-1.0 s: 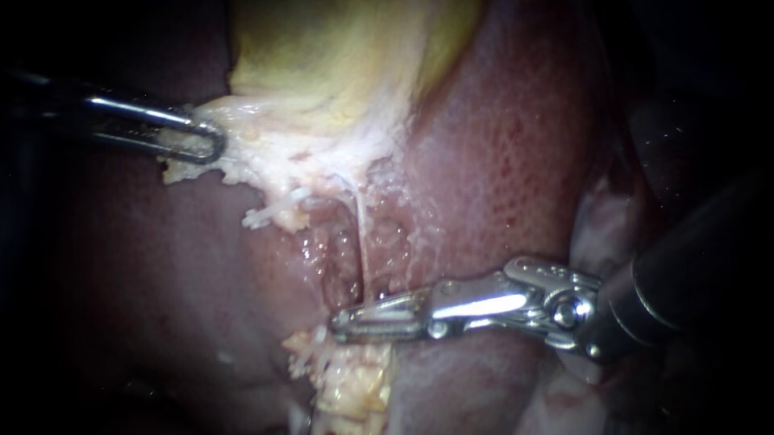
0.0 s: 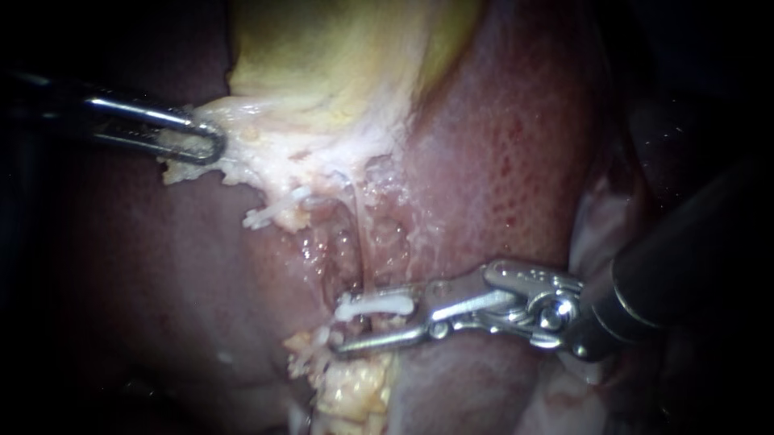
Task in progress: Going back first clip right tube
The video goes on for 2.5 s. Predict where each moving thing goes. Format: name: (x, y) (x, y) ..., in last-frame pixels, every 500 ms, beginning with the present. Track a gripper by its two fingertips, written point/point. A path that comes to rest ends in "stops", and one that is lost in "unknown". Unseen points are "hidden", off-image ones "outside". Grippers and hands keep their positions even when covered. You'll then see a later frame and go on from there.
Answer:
white surgical clip: (374, 307) (373, 288) (372, 286) (368, 291) (370, 292) (375, 292)
left gripper: (224, 143)/(219, 153) (224, 143)/(219, 153) (223, 143)/(218, 153) (222, 143)/(217, 154) (230, 150)/(224, 161) (238, 156)/(232, 168)
right gripper: (341, 300)/(333, 349) (351, 270)/(340, 327) (372, 256)/(365, 316) (415, 243)/(415, 311) (451, 230)/(457, 303) (467, 224)/(475, 297)

